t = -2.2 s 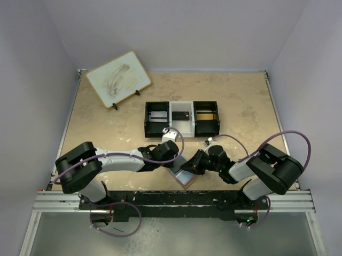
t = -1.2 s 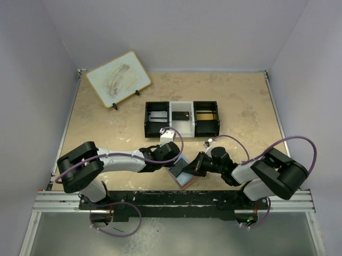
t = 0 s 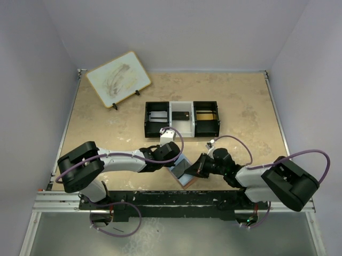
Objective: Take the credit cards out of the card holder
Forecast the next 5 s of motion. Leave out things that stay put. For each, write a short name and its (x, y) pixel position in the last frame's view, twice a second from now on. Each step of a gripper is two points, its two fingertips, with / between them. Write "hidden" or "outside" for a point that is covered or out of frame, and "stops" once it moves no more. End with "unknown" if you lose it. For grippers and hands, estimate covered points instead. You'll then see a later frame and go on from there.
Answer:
black credit card: (181, 169) (182, 170) (184, 171) (184, 172) (184, 172) (185, 171) (185, 171) (186, 171) (191, 166) (196, 140) (190, 120)
robot's left gripper: (171, 159)/(172, 159) (171, 159)/(172, 159) (168, 158)/(170, 159) (176, 158)/(180, 159) (179, 163)/(180, 164) (179, 163)/(179, 163) (178, 162)/(179, 162) (176, 161)/(177, 161) (170, 161)/(172, 161) (151, 145)/(163, 146) (115, 129)/(130, 127)
robot's right gripper: (185, 172)/(185, 172) (185, 174)/(185, 174) (187, 176)/(187, 176) (188, 176)/(188, 176) (188, 174)/(188, 174) (186, 170)/(187, 171) (185, 169)/(185, 169) (187, 169)/(187, 169) (195, 168)/(195, 168) (199, 140)/(199, 140) (190, 117)/(190, 117)

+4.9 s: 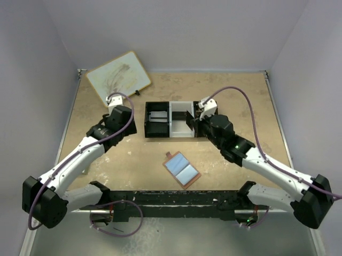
black credit card: (190, 120) hidden hidden hidden hidden hidden (181, 117) stops
robot's left gripper: (118, 130)/(133, 127) (105, 130)/(121, 126) (105, 131)/(120, 127) (104, 131)/(120, 127) (105, 131)/(121, 127) (109, 131)/(124, 128) (137, 136)/(150, 137) (168, 159)/(178, 164) (170, 160)/(182, 166) (176, 164)/(180, 166) (160, 157)/(173, 160)
robot's right gripper: (191, 120)/(191, 120) (182, 112)/(182, 112) (182, 112)/(182, 112) (181, 111)/(181, 111) (180, 114)/(182, 110) (176, 114)/(181, 111) (186, 160)/(189, 160) (186, 164)/(187, 164) (185, 168)/(187, 168) (182, 167)/(183, 167) (189, 146)/(197, 146)

